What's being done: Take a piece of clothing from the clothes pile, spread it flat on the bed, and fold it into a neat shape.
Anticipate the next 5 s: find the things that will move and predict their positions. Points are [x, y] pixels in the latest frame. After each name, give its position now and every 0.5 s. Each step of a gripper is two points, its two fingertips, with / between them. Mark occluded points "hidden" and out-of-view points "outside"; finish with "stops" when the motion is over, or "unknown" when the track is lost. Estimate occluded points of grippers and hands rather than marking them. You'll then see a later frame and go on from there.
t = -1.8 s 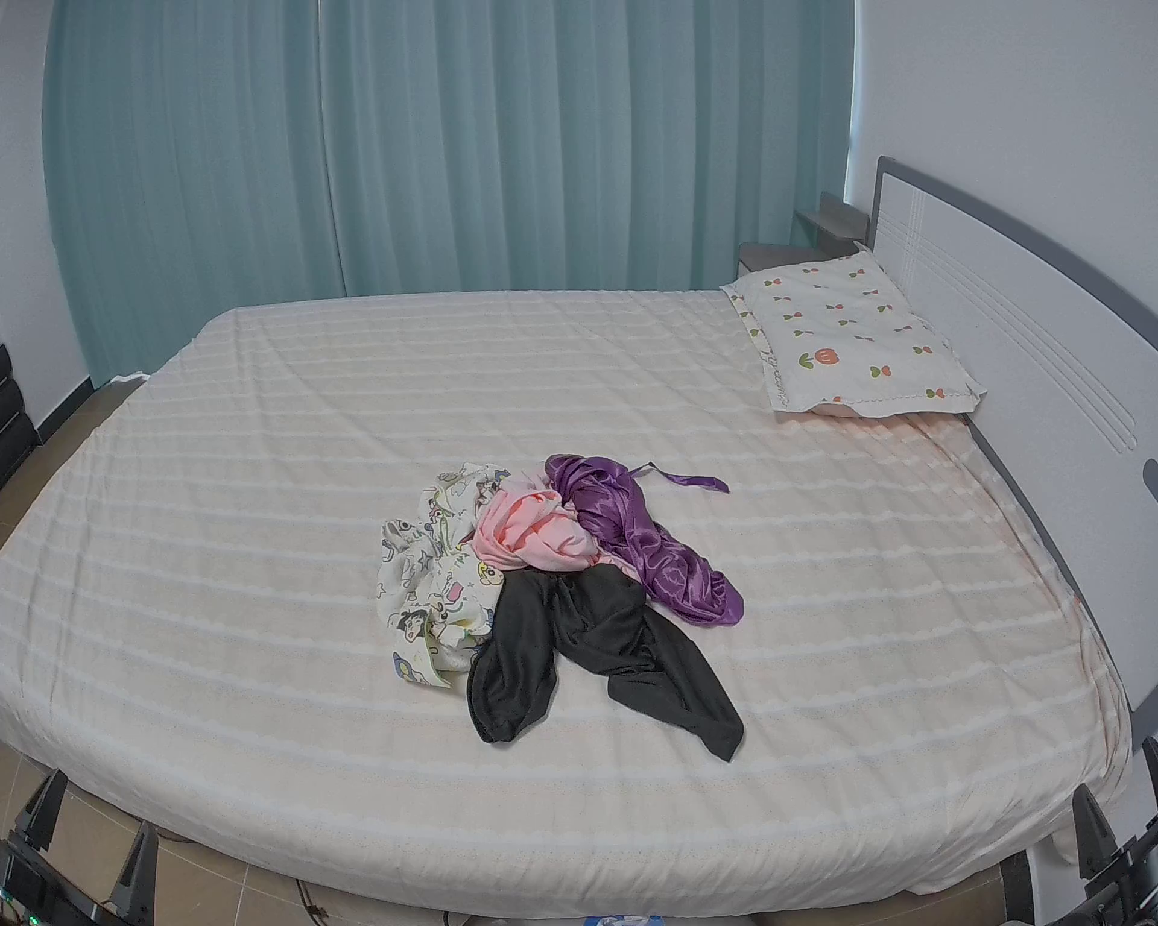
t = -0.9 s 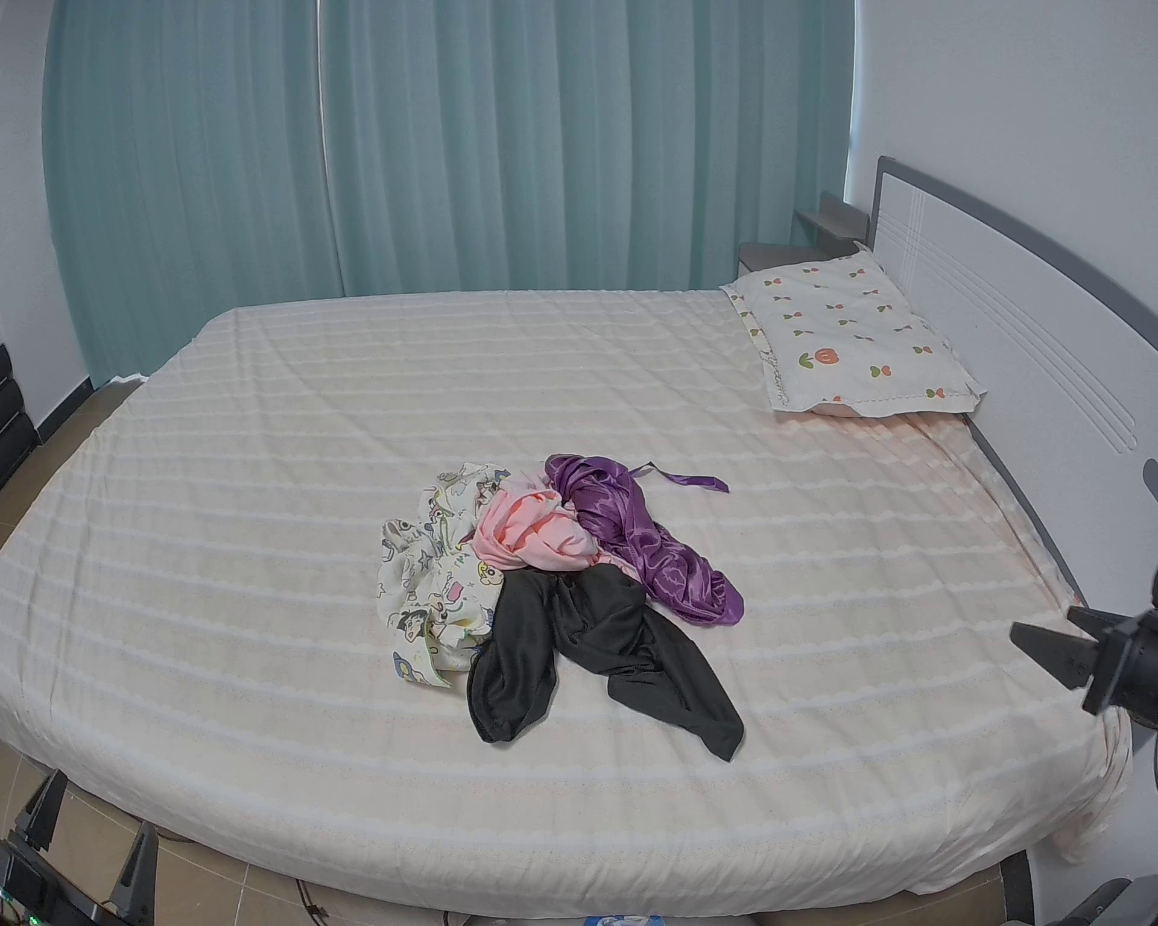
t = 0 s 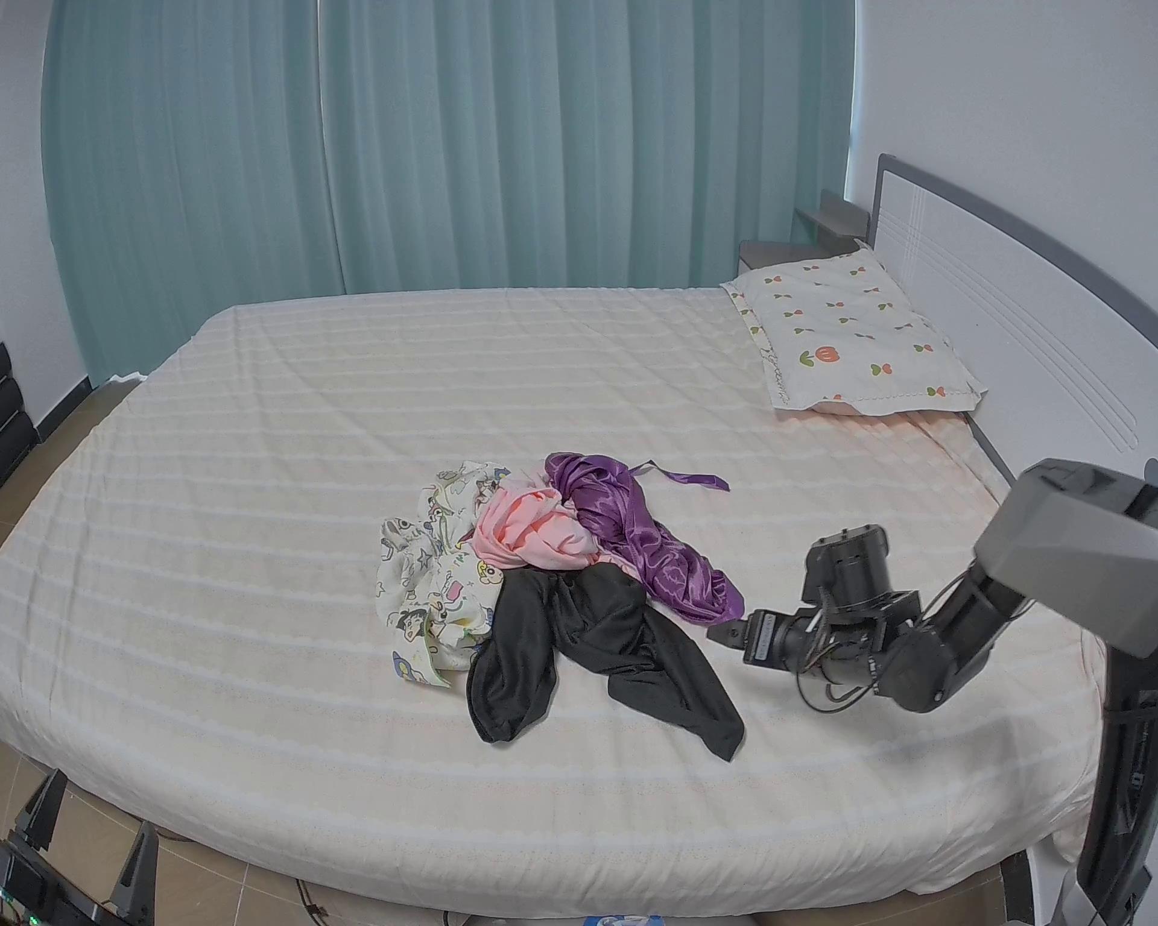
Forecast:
black T-shirt: [597, 642] [597, 642] [598, 642] [611, 643] [624, 645] stops
robot's left gripper: [62, 773]/[148, 824] [63, 773]/[148, 824] [63, 773]/[148, 824] [15, 730]/[86, 781] [80, 639]/[161, 692] [260, 630]/[353, 649] [425, 692]/[516, 695] [478, 719]/[561, 714] [455, 706]/[541, 699] [466, 700]/[545, 693] [496, 684]/[502, 683]
robot's right gripper: [701, 631]/[773, 647] [657, 678]/[729, 686] [689, 692]/[696, 693] [734, 685]/[738, 687] [786, 687]/[789, 689] [782, 688]/[786, 690] [775, 692]/[778, 694] [772, 702]/[775, 704] [772, 704]/[775, 706] [772, 704]/[775, 706] [773, 691]/[776, 693]

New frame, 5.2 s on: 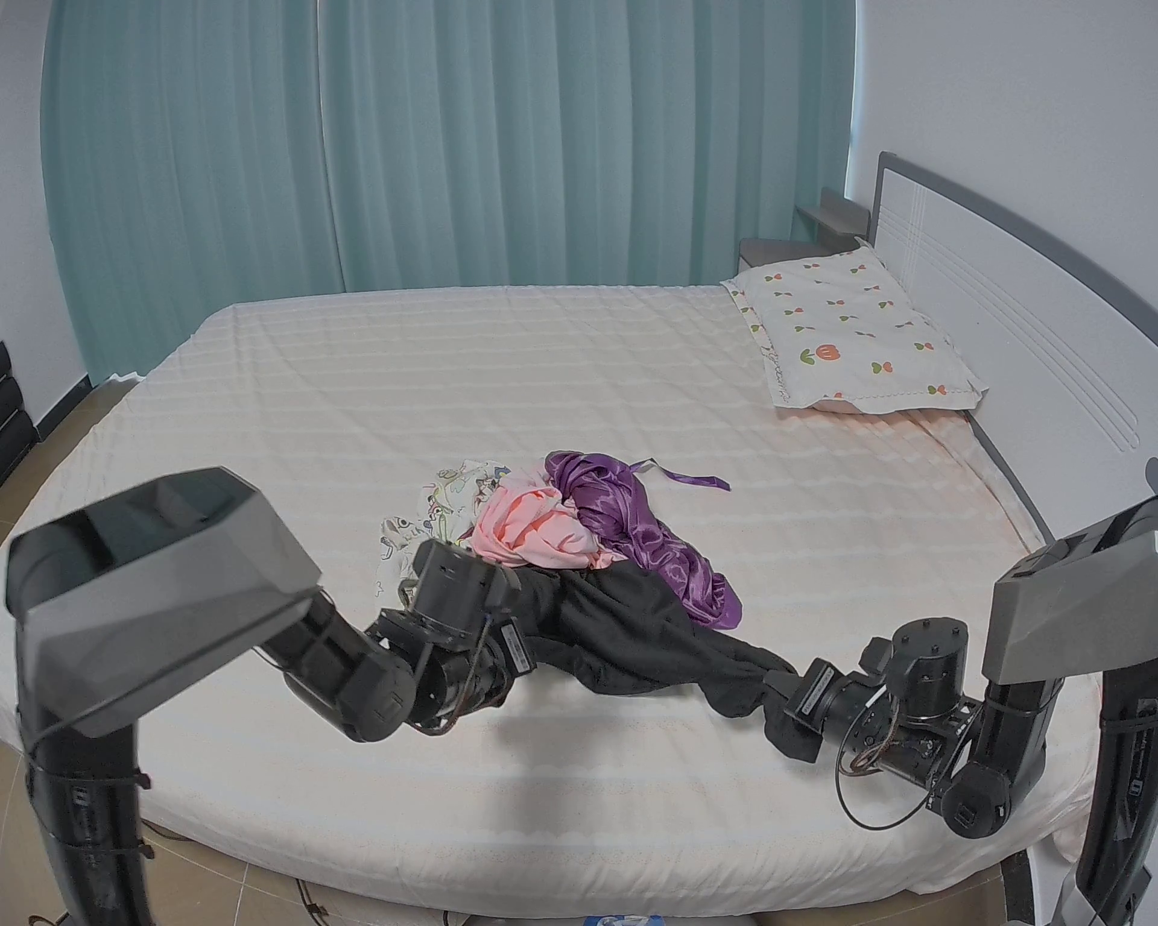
black T-shirt: [624, 638] [621, 579] [593, 629] [595, 629] [596, 627] [598, 624] [599, 620] [604, 616] [613, 606] stops
robot's left gripper: [495, 642]/[501, 640] [470, 504]/[476, 499] [480, 594]/[484, 589] [486, 609]/[491, 603] [475, 600]/[479, 595] [460, 583]/[464, 577] [443, 562]/[447, 556] [423, 537]/[426, 530] [407, 513]/[411, 507] [396, 501]/[399, 494] [399, 508]/[402, 501]
robot's right gripper: [772, 659]/[775, 662] [765, 454]/[767, 458] [706, 541]/[708, 543] [702, 548]/[704, 551] [697, 554]/[700, 557] [687, 551]/[690, 552] [664, 513]/[667, 515] [664, 472]/[668, 473] [681, 432]/[684, 434] [700, 403]/[703, 405] [725, 413]/[727, 416]

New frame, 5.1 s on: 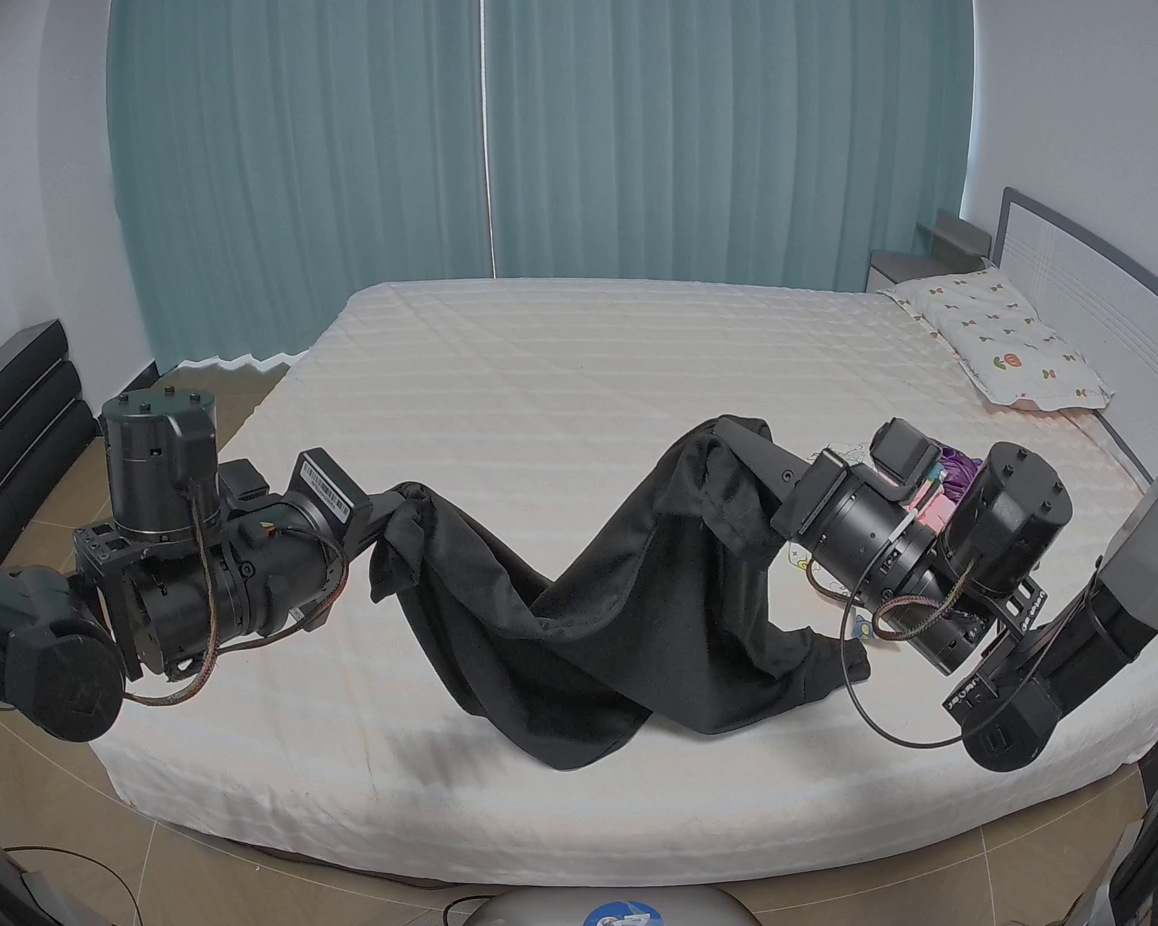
black T-shirt: [619, 611] [626, 640] [637, 647] [668, 569] [671, 557] [660, 624] [657, 674] [659, 700] stops
robot's left gripper: [403, 516]/[406, 510] [417, 556]/[421, 549] [399, 522]/[403, 514] [355, 413]/[359, 405] [418, 447]/[422, 441] [449, 499]/[453, 494] [454, 556]/[496, 506] [419, 570]/[472, 511] [416, 604]/[469, 538] [416, 642]/[468, 570] [422, 654]/[463, 572]
robot's right gripper: [732, 430]/[735, 433] [759, 504]/[762, 506] [846, 485]/[846, 487] [940, 132]/[940, 138] [814, 251]/[816, 255] [776, 357]/[779, 360] [746, 428]/[783, 457] [751, 486]/[804, 522] [782, 430]/[829, 475] [784, 501]/[844, 529] [798, 408]/[847, 454]

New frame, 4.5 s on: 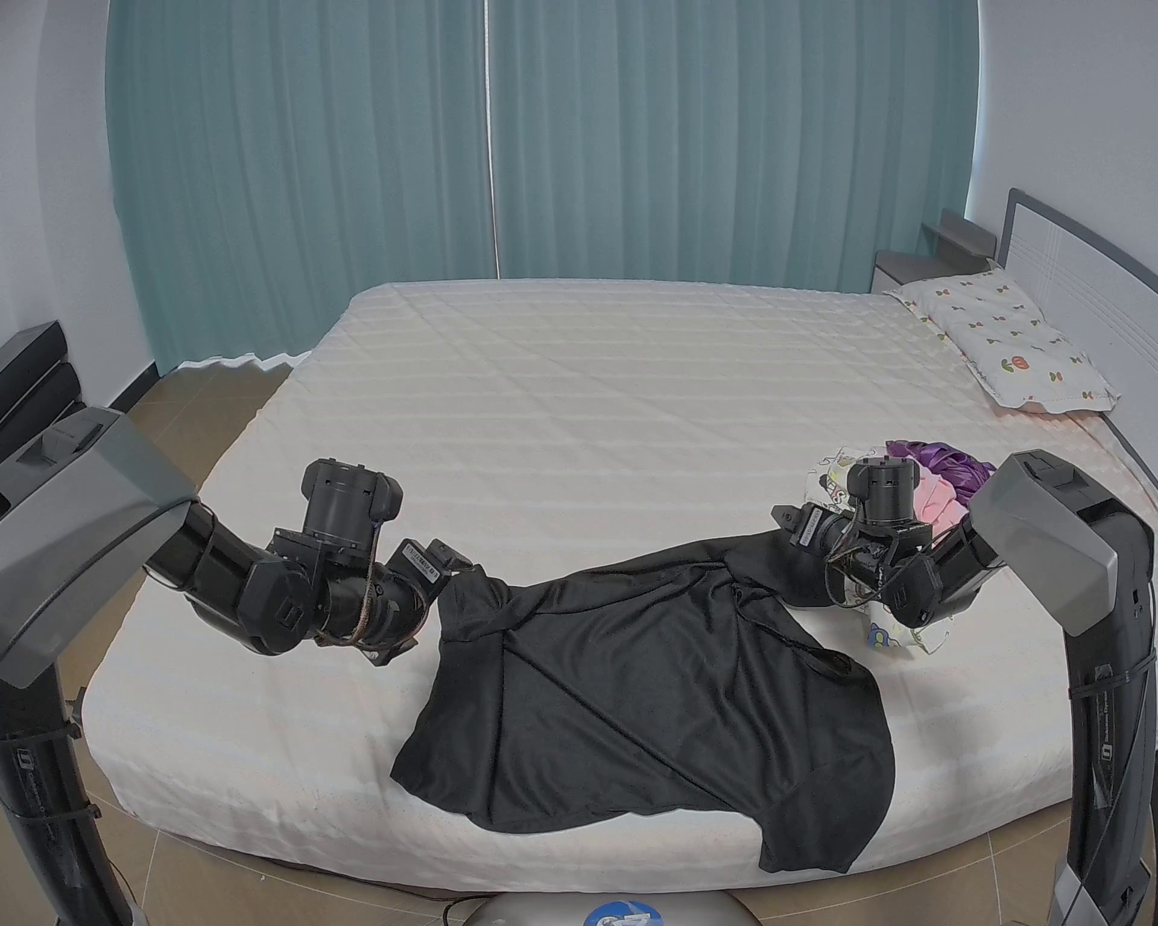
black T-shirt: [660, 700] [660, 691] [659, 682] [659, 675] [658, 675] [650, 675] [627, 676] [622, 676] [623, 676] [629, 676] [637, 676]
robot's left gripper: [416, 642]/[468, 570] [422, 654]/[463, 572] [408, 696]/[460, 628] [382, 733]/[452, 691] [412, 742]/[431, 732] [351, 762]/[356, 760] [294, 770]/[324, 764] [309, 740]/[381, 701] [319, 720]/[387, 673] stops
robot's right gripper: [784, 501]/[844, 529] [798, 408]/[847, 454] [803, 538]/[856, 579] [840, 591]/[884, 634] [838, 603]/[882, 645] [832, 608]/[877, 650] [829, 614]/[874, 655] [814, 656]/[865, 688] [807, 678]/[848, 697] [872, 713]/[875, 713] [869, 701]/[926, 711]

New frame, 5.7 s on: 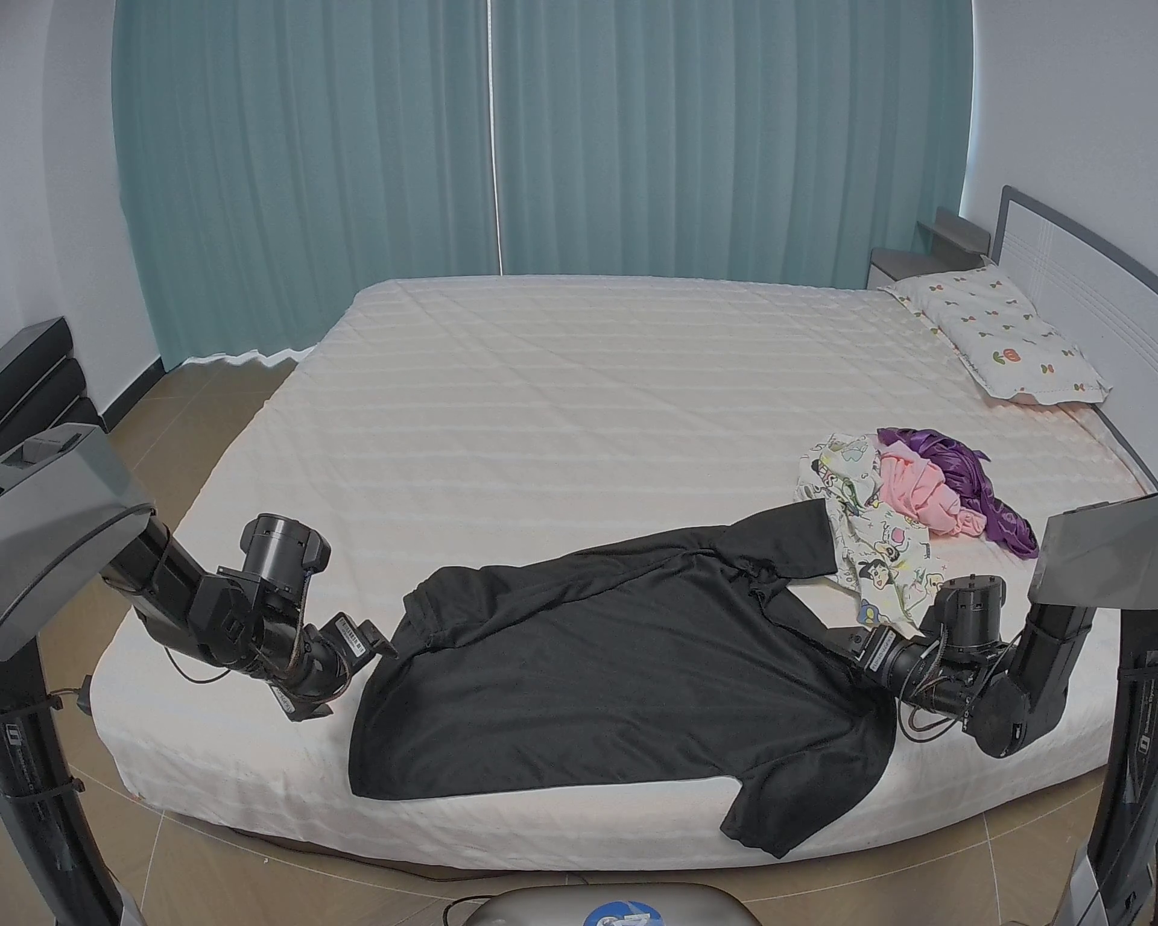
black T-shirt: [637, 676] [639, 696] [640, 716] [639, 710] [639, 707] [639, 705] [639, 704] [639, 704] [639, 704] [624, 693] [608, 683]
robot's left gripper: [333, 707]/[395, 653] [338, 706]/[399, 652] [354, 662]/[411, 604] [388, 635]/[445, 586] [414, 605]/[419, 601] [397, 586]/[402, 581] [408, 670]/[472, 625] [411, 672]/[476, 631] [429, 628]/[432, 625] [394, 568]/[397, 565] [373, 465]/[375, 462]

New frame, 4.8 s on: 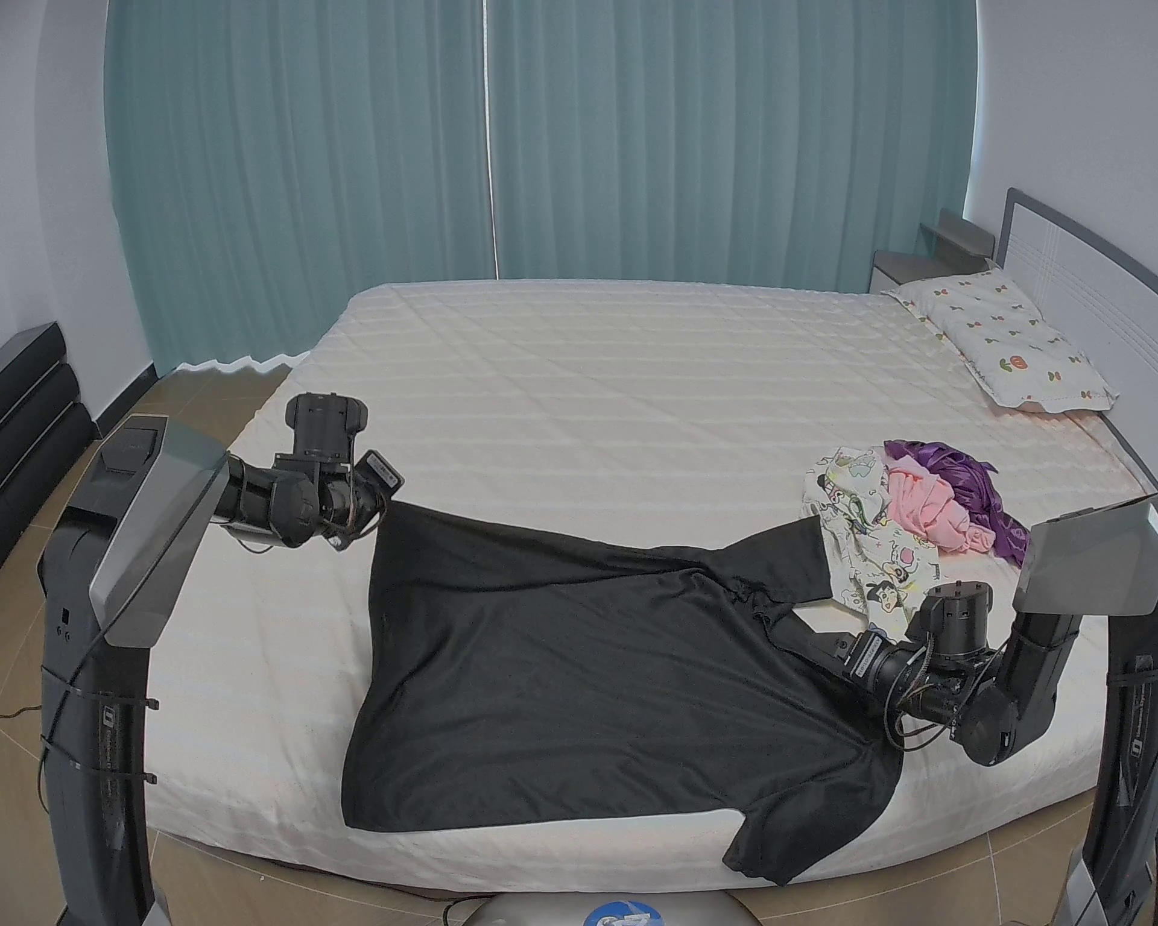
robot's left gripper: [379, 487]/[382, 484] [358, 478]/[360, 475] [345, 524]/[384, 467] [352, 597]/[393, 535] [377, 666]/[412, 594] [377, 688]/[412, 614] [377, 690]/[413, 617] stops
robot's right gripper: [816, 633]/[865, 669] [814, 631]/[863, 667] [817, 611]/[861, 652] [794, 553]/[838, 601] [721, 528]/[768, 578] [725, 532]/[768, 581] [734, 469]/[768, 522] [749, 448]/[783, 500] [764, 552]/[818, 578] [751, 573]/[809, 587] [792, 574]/[795, 575]

